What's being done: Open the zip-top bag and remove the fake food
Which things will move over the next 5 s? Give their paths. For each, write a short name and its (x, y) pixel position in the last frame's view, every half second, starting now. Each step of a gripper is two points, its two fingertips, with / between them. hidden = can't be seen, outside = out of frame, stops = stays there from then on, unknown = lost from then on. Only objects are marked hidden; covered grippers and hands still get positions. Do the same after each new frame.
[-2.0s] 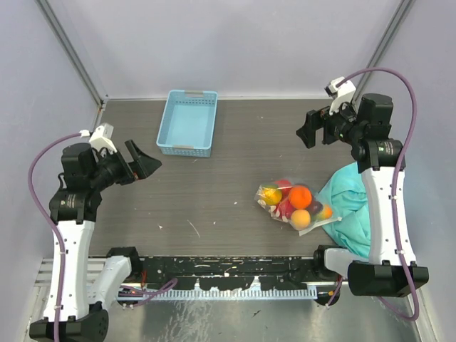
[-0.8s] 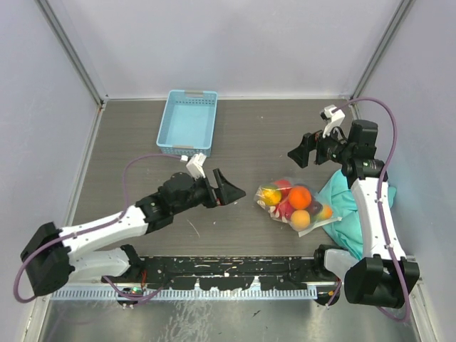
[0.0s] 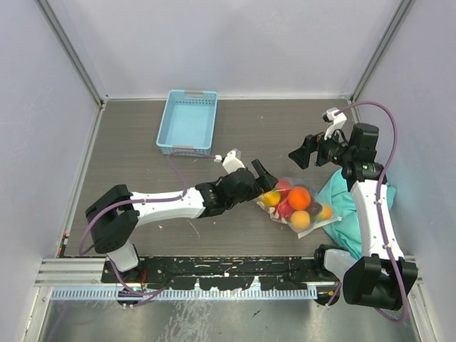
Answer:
clear polka-dot zip-top bag of fake food: (296, 207) (296, 205) (289, 205) (261, 205) (224, 202) (199, 201) (196, 201) (197, 201) (197, 201) (197, 200) (197, 196)
robot's left gripper: (256, 190)/(276, 180) (257, 195)/(271, 195) (261, 194)/(262, 194) (229, 193)/(229, 193) (188, 193)/(188, 192) (149, 196)/(158, 191) (136, 196)/(162, 185) (161, 197)/(182, 189) (177, 216)/(196, 207) (185, 221)/(197, 216) (190, 208)/(192, 207)
robot's right gripper: (291, 154)/(309, 146) (290, 154)/(309, 146) (290, 155)/(308, 146) (285, 158)/(300, 148) (281, 161)/(296, 149) (280, 163)/(294, 152) (279, 164)/(293, 152) (278, 165)/(292, 153) (278, 165)/(291, 154) (276, 166)/(290, 154) (274, 167)/(288, 155)

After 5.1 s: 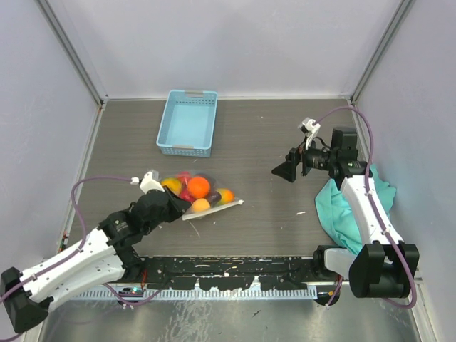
clear polka-dot zip-top bag of fake food: (197, 194) (184, 181) (182, 181) (182, 181) (182, 181) (182, 181) (181, 180) (180, 177) (188, 182) (207, 196) (215, 199)
robot's left gripper: (188, 203)/(189, 203) (167, 196)/(173, 191) (146, 192)/(166, 181) (174, 188)/(195, 193) (186, 188)/(201, 200) (187, 188)/(197, 201) (185, 191)/(189, 198) (184, 189)/(184, 189) (183, 190)/(183, 191) (205, 195)/(206, 195) (216, 195)/(217, 195)
robot's right gripper: (272, 171)/(285, 158) (263, 196)/(268, 175) (262, 200)/(266, 178) (263, 201)/(266, 179) (264, 197)/(269, 176) (264, 196)/(271, 175) (264, 195)/(271, 174) (264, 195)/(271, 174) (264, 195)/(272, 174) (262, 196)/(268, 175) (254, 193)/(258, 171)

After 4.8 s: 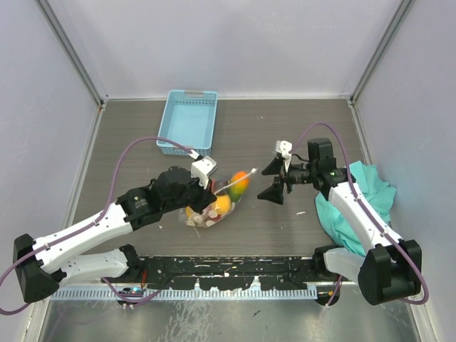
clear polka-dot zip-top bag of fake food: (214, 199) (217, 200) (217, 201) (218, 203) (225, 204) (234, 199) (252, 195) (259, 195) (259, 197) stops
robot's left gripper: (215, 197)/(216, 197) (214, 194)/(215, 195) (214, 196)/(215, 197) (216, 197)/(216, 197) (217, 198)/(218, 198) (220, 197)/(222, 198) (241, 196)/(242, 197) (222, 194)/(232, 200) (219, 179)/(234, 190) (244, 176)/(254, 183) (247, 178)/(253, 182)
robot's right gripper: (257, 196)/(261, 174) (250, 189)/(254, 171) (248, 182)/(252, 172) (248, 180)/(249, 175) (248, 177)/(248, 177) (256, 170)/(256, 170) (263, 172)/(263, 172) (257, 180)/(257, 180) (252, 186)/(252, 186) stops

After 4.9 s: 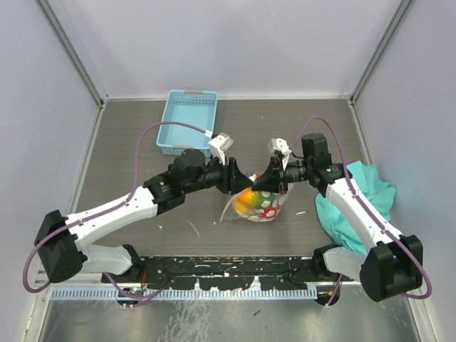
clear polka-dot zip-top bag of fake food: (259, 199) (258, 199) (254, 200) (250, 200) (251, 201) (249, 202) (247, 203) (247, 204) (248, 205) (251, 207) (252, 209)
robot's left gripper: (247, 179)/(253, 183) (250, 179)/(254, 181) (247, 182)/(248, 182) (241, 185)/(242, 186) (243, 183)/(244, 184) (241, 183)/(242, 184) (237, 184)/(237, 185) (234, 183)/(235, 185) (225, 185)/(226, 186) (237, 187)/(237, 188) (238, 188)/(238, 189)
robot's right gripper: (252, 188)/(252, 188) (251, 189)/(251, 189) (253, 193)/(252, 187) (255, 200)/(250, 173) (248, 203)/(243, 179) (248, 200)/(245, 178) (253, 192)/(251, 177) (251, 186)/(251, 186) (253, 192)/(252, 181) (247, 204)/(242, 183) (240, 194)/(239, 191)

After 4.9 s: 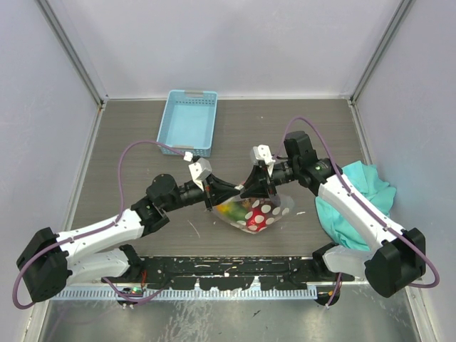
clear polka-dot zip-top bag of fake food: (252, 209) (252, 208) (251, 207) (250, 206) (247, 205) stops
robot's left gripper: (238, 188)/(238, 189) (237, 189)/(237, 190) (233, 191)/(234, 192) (231, 192)/(231, 193) (228, 193)/(229, 195) (226, 194)/(226, 195) (223, 195)/(224, 196) (220, 195)/(221, 196) (217, 196)/(218, 197) (214, 196)/(214, 197) (210, 196)/(211, 197)
robot's right gripper: (240, 195)/(239, 191) (241, 191)/(241, 191) (242, 189)/(242, 189) (244, 188)/(244, 188) (246, 186)/(246, 186) (248, 184)/(248, 184) (249, 183)/(249, 183) (250, 182)/(250, 182) stops

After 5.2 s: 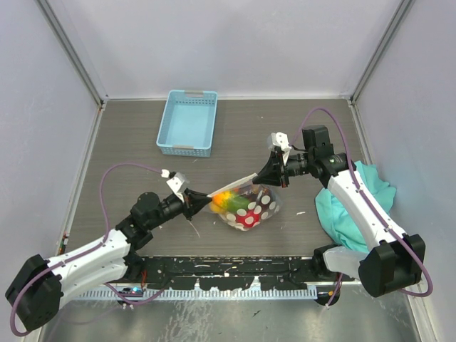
robot's left gripper: (209, 196)/(210, 197) (207, 196)/(207, 196) (204, 195)/(205, 196) (201, 196)/(202, 196) (199, 196)/(200, 197) (196, 197)/(197, 197) (193, 195)/(197, 197) (178, 194)/(193, 197) (197, 178)/(206, 183) (215, 172)/(220, 179) (216, 176)/(221, 185)

